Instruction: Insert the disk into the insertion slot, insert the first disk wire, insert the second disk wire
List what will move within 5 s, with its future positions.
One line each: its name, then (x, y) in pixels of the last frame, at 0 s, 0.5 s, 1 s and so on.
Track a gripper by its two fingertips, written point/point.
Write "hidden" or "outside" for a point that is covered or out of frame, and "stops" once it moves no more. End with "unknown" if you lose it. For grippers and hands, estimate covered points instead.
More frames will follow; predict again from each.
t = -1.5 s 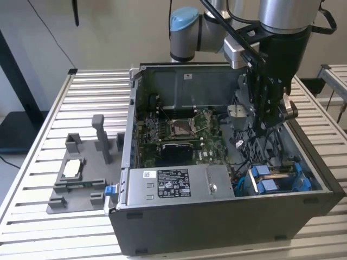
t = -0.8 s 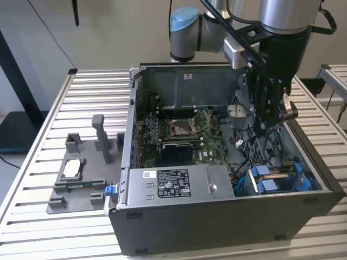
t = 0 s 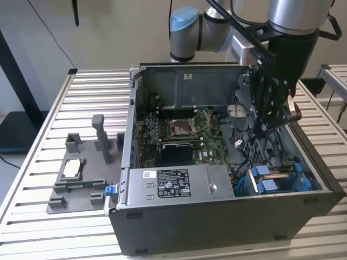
black disk cable with white tag: (247, 143) (247, 143) (248, 143) (249, 143) (249, 143) (250, 143) (251, 144) stops
black two-finger gripper: (256, 133)/(260, 137) (258, 136)/(262, 140) (259, 138)/(264, 142) (261, 141)/(265, 145) (263, 144)/(267, 148) (265, 147)/(269, 151) (267, 150)/(271, 155) (268, 152)/(272, 156) (269, 153)/(273, 157) (270, 155)/(274, 158) (271, 156)/(275, 160)

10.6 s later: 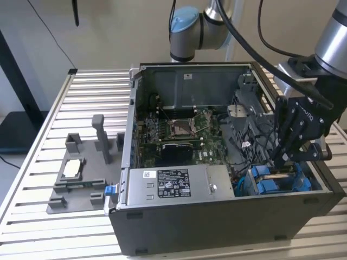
black two-finger gripper: (274, 163)/(279, 167) (274, 163)/(279, 167) (274, 164)/(279, 168) (274, 165)/(279, 168) (274, 165)/(279, 168) (274, 164)/(279, 169) (273, 162)/(280, 171) (273, 161)/(281, 169) (275, 159)/(282, 166) (278, 153)/(285, 160) (280, 149)/(287, 157)

